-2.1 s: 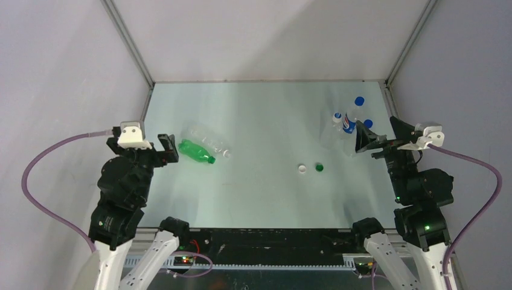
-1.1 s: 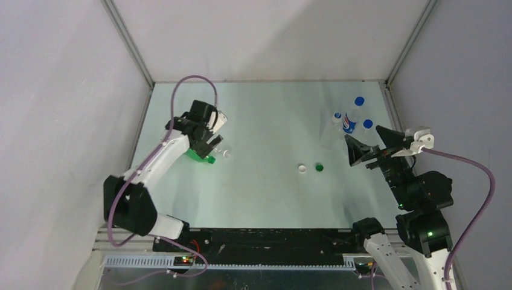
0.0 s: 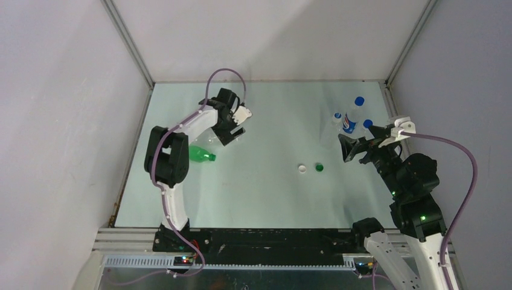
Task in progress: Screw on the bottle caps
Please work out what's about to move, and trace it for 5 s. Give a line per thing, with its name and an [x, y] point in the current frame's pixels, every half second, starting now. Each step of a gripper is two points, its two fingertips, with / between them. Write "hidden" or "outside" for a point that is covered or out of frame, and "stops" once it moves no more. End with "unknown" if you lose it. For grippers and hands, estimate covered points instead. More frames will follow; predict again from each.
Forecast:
green plastic bottle: [197, 154] [197, 153] [196, 160] [195, 163] [195, 164] [194, 161] stops
white and blue bottle cap: [302, 168] [302, 168] [302, 168] [302, 168] hidden hidden hidden hidden hidden hidden [281, 142]
robot's left gripper: [216, 129]/[226, 144] [226, 127]/[239, 136] [227, 128]/[243, 135] [240, 121]/[258, 128] [290, 147]/[302, 157] [304, 162]/[312, 168] [303, 168]/[309, 172] [303, 171]/[305, 173] [300, 157]/[300, 157] [286, 149]/[286, 149] [282, 146]/[282, 146]
robot's right gripper: [340, 133]/[368, 125] [339, 132]/[367, 125] [337, 136]/[363, 129] [340, 144]/[366, 138] [342, 156]/[368, 155] [343, 164]/[369, 162] [342, 166]/[368, 164] [340, 166]/[366, 164] [333, 160]/[357, 157] [313, 153]/[328, 157] [293, 141]/[298, 147]

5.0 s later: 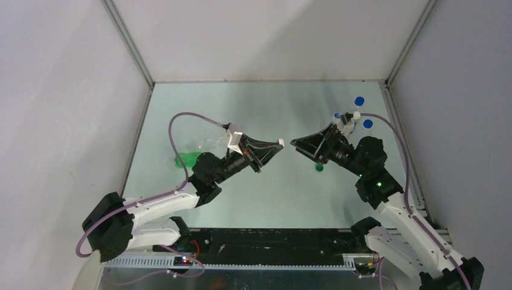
clear plastic bottle: [220, 141] [220, 141] [220, 141] [220, 141] [220, 141] [220, 141] [220, 141] [220, 141] hidden [225, 136] [239, 144]
white and blue bottle cap: [281, 142] [281, 139] [282, 141] [282, 140] [284, 143] [290, 149] hidden hidden hidden [295, 178] [295, 178]
robot's left gripper: [282, 145]/[282, 145] [282, 142]/[282, 142] [284, 144]/[284, 144] [284, 144]/[284, 144] [280, 140]/[286, 153] [247, 149]/[267, 155] [218, 150]/[242, 155] [216, 142]/[238, 151] [212, 136]/[231, 148] [216, 135]/[225, 146] [240, 135]/[249, 142]
robot's right gripper: [292, 141]/[297, 147] [285, 137]/[286, 141] [284, 137]/[284, 140] [282, 140]/[282, 141] [286, 140]/[286, 141] [288, 158]/[293, 158] [292, 176]/[298, 174] [291, 179]/[299, 176] [285, 179]/[303, 172] [287, 180]/[305, 172] [294, 178]/[313, 172]

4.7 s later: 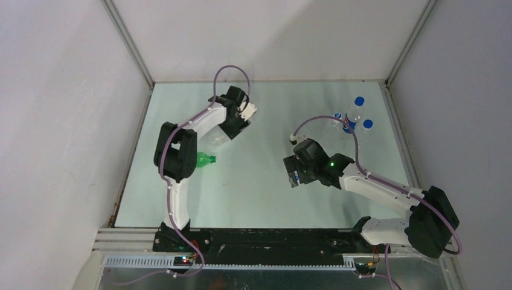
clear plastic bottle: [229, 132] [245, 156] [246, 175] [246, 174] [246, 174] [247, 171] [243, 154] [234, 140] [230, 141] [242, 150] [251, 154]
robot's left gripper: [224, 130]/[232, 139] [237, 161]/[249, 167] [235, 177]/[252, 184] [234, 173]/[253, 181] [238, 174]/[254, 181] [241, 175]/[254, 181] [236, 164]/[249, 170] [228, 147]/[241, 155] [224, 148]/[237, 156] [237, 154]/[248, 166] [248, 156]/[257, 169]
robot's right gripper: [291, 180]/[309, 173] [295, 176]/[314, 170] [297, 181]/[316, 176] [295, 177]/[316, 173] [292, 174]/[314, 170] [290, 179]/[311, 175] [288, 176]/[305, 173] [287, 177]/[301, 175] [289, 178]/[301, 177] [281, 161]/[300, 159] [271, 133]/[287, 127]

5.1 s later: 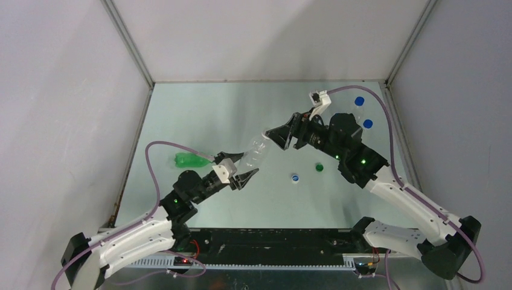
clear plastic bottle: [253, 155] [254, 154] [255, 154] [255, 156] [255, 158] [254, 160] [246, 159] [238, 157] [233, 153] [240, 150] [245, 160]
robot's left gripper: [249, 155]/[258, 168] [251, 154]/[260, 167] [251, 150]/[263, 167] [254, 149]/[267, 167] [254, 156]/[266, 172] [255, 161]/[263, 173] [248, 160]/[255, 172] [237, 154]/[247, 166] [231, 149]/[241, 160] [234, 150]/[245, 161] [240, 163]/[249, 174]
robot's right gripper: [267, 132]/[281, 127] [262, 132]/[270, 128] [264, 131]/[267, 129] [259, 138]/[262, 136] [260, 139]/[264, 136] [258, 144]/[269, 136] [285, 145]/[304, 140] [290, 171]/[311, 169] [290, 178]/[303, 177] [294, 179]/[300, 178] [298, 168]/[304, 166]

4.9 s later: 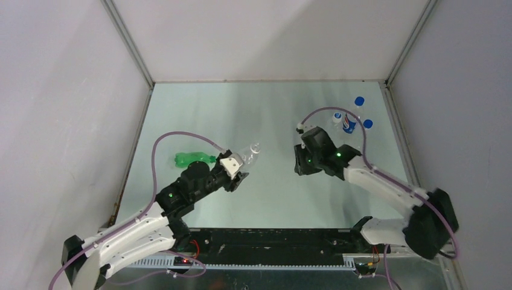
clear plastic bottle: [245, 159] [247, 167] [257, 171] [260, 174] [262, 174] [259, 175] [256, 175] [255, 171] [254, 168] [255, 164] [258, 169]
white and blue bottle cap: hidden hidden [296, 167] [291, 166] [286, 169] [282, 171] [278, 174] [276, 169] [273, 165] [273, 159] [278, 162]
robot's left gripper: [240, 161]/[248, 172] [243, 168]/[250, 180] [250, 170]/[254, 184] [254, 171]/[256, 186] [256, 170]/[257, 185] [254, 171]/[255, 186] [250, 172]/[250, 187] [249, 171]/[248, 185] [249, 164]/[250, 178] [248, 155]/[251, 168] [245, 154]/[248, 165]
robot's right gripper: [297, 170]/[303, 168] [305, 165]/[310, 162] [295, 171]/[298, 164] [288, 169]/[290, 161] [284, 172]/[284, 164] [280, 176]/[280, 167] [278, 178]/[277, 169] [277, 172]/[275, 164] [274, 169]/[274, 162] [274, 160]/[277, 157] [276, 159]/[281, 161]

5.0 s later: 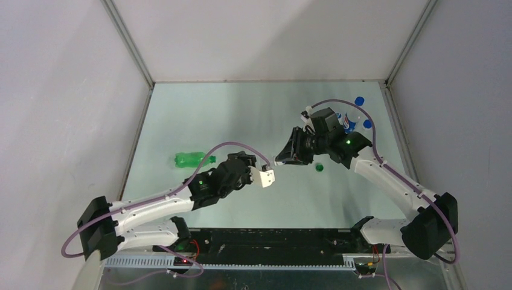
clear plastic bottle: [258, 169] [256, 165] [258, 166] [258, 165] [256, 163] [255, 161] [258, 158] [253, 155] [245, 152] [230, 143] [227, 140]
white and blue bottle cap: [278, 162] [277, 157] [278, 161] [276, 160] [273, 157] [272, 155] [277, 151] hidden hidden hidden hidden
robot's left gripper: [245, 154]/[248, 166] [248, 155]/[252, 167] [257, 165]/[258, 178] [256, 167]/[258, 180] [255, 160]/[258, 172] [252, 159]/[256, 171] [253, 154]/[258, 166] [247, 157]/[251, 168] [238, 156]/[243, 167] [218, 144]/[227, 153] [216, 141]/[226, 149]
robot's right gripper: [277, 159]/[282, 161] [276, 153]/[281, 154] [278, 164]/[280, 158] [276, 163]/[278, 157] [273, 153]/[276, 149] [273, 154]/[277, 151] [277, 149]/[282, 148] [287, 149]/[291, 145] [281, 173]/[283, 167] [277, 188]/[278, 182] [281, 188]/[282, 178]

